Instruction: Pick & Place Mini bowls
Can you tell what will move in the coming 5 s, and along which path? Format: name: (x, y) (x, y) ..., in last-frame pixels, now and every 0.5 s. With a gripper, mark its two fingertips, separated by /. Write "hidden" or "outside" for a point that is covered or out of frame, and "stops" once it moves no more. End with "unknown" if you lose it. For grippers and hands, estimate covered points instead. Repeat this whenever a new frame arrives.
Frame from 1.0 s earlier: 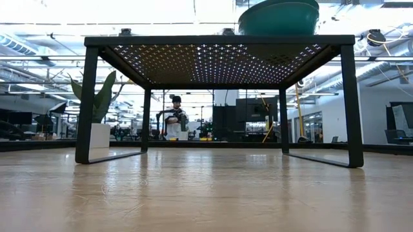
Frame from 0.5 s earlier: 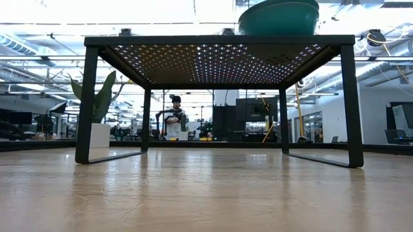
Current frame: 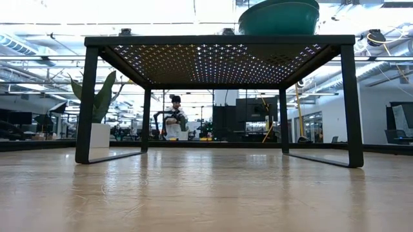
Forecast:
green mini bowl: hidden (276, 2) (277, 7) (278, 10) (280, 10) stops
robot's left gripper: outside outside outside outside outside outside outside (83, 32)/(63, 16) (88, 26)/(73, 13) (89, 32)/(72, 19) (88, 31)/(73, 19)
robot's right gripper: outside (270, 16)/(270, 16) (279, 41)/(279, 41) (277, 36)/(278, 41) outside outside (320, 9)/(317, 16) (324, 53)/(320, 58) (315, 71)/(315, 74) stops

